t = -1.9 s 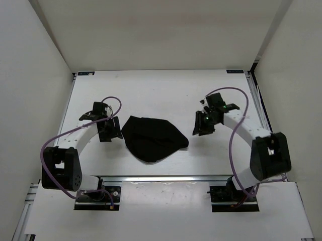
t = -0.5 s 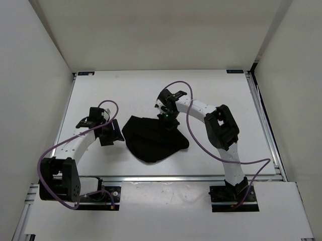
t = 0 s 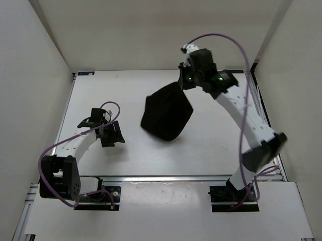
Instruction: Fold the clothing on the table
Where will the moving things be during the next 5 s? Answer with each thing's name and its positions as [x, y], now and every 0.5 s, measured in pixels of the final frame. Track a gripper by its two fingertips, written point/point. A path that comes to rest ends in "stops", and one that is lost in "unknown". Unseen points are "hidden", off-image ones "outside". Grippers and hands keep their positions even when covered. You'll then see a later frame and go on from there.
black garment: [167, 111] [194, 100] [170, 100] [172, 122] [176, 130] [172, 135] [192, 129] [192, 126] [192, 126] [192, 126] [191, 123]
robot's left gripper: [115, 145]/[124, 141] [116, 146]/[125, 143] [116, 146]/[126, 143] [117, 147]/[126, 144] [119, 147]/[128, 144] [120, 148]/[129, 145] [121, 149]/[130, 146] [122, 148]/[131, 145] [127, 147]/[136, 145] [132, 144]/[139, 143] [136, 141]/[144, 139]
robot's right gripper: [178, 83]/[178, 83] [187, 74]/[187, 74] [170, 76]/[170, 76] [194, 94]/[194, 94] [195, 116]/[195, 116] [177, 115]/[177, 115] [199, 94]/[200, 94] [194, 92]/[202, 92] [201, 137]/[208, 138] [192, 115]/[192, 115] [196, 119]/[203, 120]

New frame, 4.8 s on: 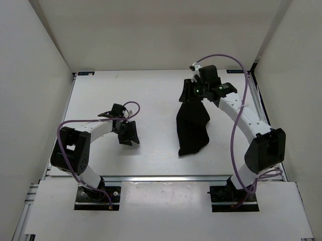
black garment: [192, 126] [190, 119] [188, 113] [175, 115] [174, 115] [174, 115] [174, 115] [175, 115] [187, 109] [169, 130] [164, 135]
robot's left gripper: [132, 144]/[139, 143] [157, 130]/[166, 131] [149, 134]/[158, 133] [144, 129]/[153, 129] [169, 123]/[177, 124] [164, 120]/[173, 121] [165, 122]/[173, 122] [173, 121]/[173, 121] [192, 105]/[192, 105] [148, 139]/[148, 139] [139, 149]/[139, 149]
robot's right gripper: [181, 100]/[186, 100] [204, 125]/[209, 126] [192, 113]/[192, 113] [167, 114]/[171, 114] [193, 121]/[197, 122] [203, 125]/[207, 126] [202, 128]/[206, 129] [201, 130]/[206, 131] [198, 130]/[202, 131] [205, 125]/[210, 127] [189, 132]/[194, 133]

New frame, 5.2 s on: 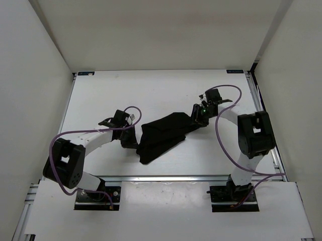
black garment: [164, 135] [162, 134] [156, 127] [155, 127] [155, 127] [153, 127] [153, 127] [157, 126] [170, 124] [172, 123] [173, 123]
robot's left gripper: [139, 148]/[139, 148] [138, 146]/[138, 146] [137, 147]/[137, 147] [137, 147]/[137, 147] [135, 146]/[135, 146] [131, 146]/[131, 146] [131, 147]/[131, 147] [132, 147]/[132, 147] [141, 126]/[148, 124] [134, 134]/[140, 131] [140, 141]/[144, 138]
robot's right gripper: [187, 125]/[192, 127] [186, 122]/[186, 122] [163, 89]/[173, 89] [179, 122]/[186, 122] [180, 129]/[181, 129] [178, 134]/[180, 135] [177, 132]/[180, 134] [180, 136]/[180, 136] [186, 142]/[186, 142] stops

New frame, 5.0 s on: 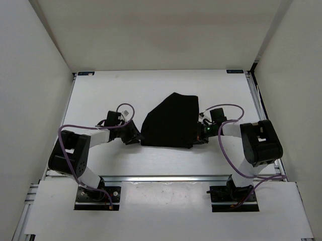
black garment: [173, 123] [174, 123] [174, 103] [171, 116] [176, 131] [180, 104] [183, 107] [198, 109] [180, 102] [188, 108] [179, 125]
robot's left gripper: [139, 141]/[144, 138] [149, 140]/[149, 140] [148, 93]/[148, 93] [150, 108]/[150, 108] [146, 106]/[146, 106] [146, 81]/[146, 81] [158, 91]/[158, 91] [173, 94]/[173, 94] [167, 78]/[167, 78] [160, 85]/[160, 85] [152, 104]/[152, 104]
robot's right gripper: [187, 143]/[187, 143] [189, 144]/[189, 144] [197, 103]/[197, 103] [189, 119]/[189, 119] [206, 111]/[206, 111] [207, 90]/[207, 90] [214, 104]/[214, 104] [215, 93]/[215, 93] [196, 99]/[196, 99] [219, 91]/[219, 91] [215, 107]/[215, 107]

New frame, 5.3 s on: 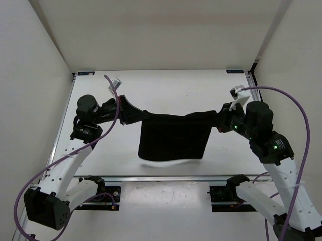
black garment: [174, 136] [181, 135] [185, 116] [185, 120] [186, 124] [186, 128] [186, 131] stops
robot's left gripper: [149, 115]/[149, 115] [157, 114]/[157, 114] [163, 95]/[163, 95] [163, 116]/[163, 116] [167, 125]/[167, 125] [165, 128]/[165, 128] [155, 136]/[162, 132] [169, 118]/[169, 118] [162, 125]/[162, 125] [160, 119]/[160, 119] [148, 124]/[148, 124]
robot's right gripper: [211, 117]/[211, 117] [205, 116]/[205, 116] [208, 98]/[208, 98] [209, 112]/[209, 112] [213, 124]/[213, 124] [212, 130]/[212, 130] [219, 129]/[222, 130] [207, 127]/[207, 127] [205, 143]/[205, 143] [217, 125]/[222, 129] [211, 134]/[216, 138]

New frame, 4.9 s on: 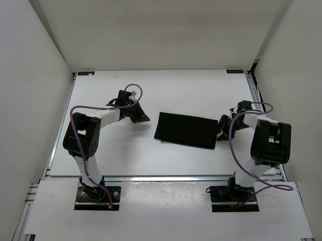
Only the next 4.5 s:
black garment: [187, 131] [186, 130] [186, 129] [182, 127] [175, 130] [172, 131] stops
robot's left gripper: [150, 120]/[150, 120] [152, 126]/[152, 126] [162, 130]/[162, 130] [164, 133]/[164, 133] [161, 132]/[161, 132] [158, 130]/[158, 130] [150, 128]/[150, 128] [151, 128]/[151, 128] [149, 123]/[149, 123] [161, 111]/[161, 111]
robot's right gripper: [212, 135]/[217, 139] [212, 136]/[212, 136] [216, 130]/[216, 130] [181, 114]/[181, 114] [170, 127]/[170, 127] [161, 132]/[165, 133] [173, 112]/[173, 112] [172, 115]/[176, 117] [164, 114]/[168, 116] [175, 115]/[179, 116]

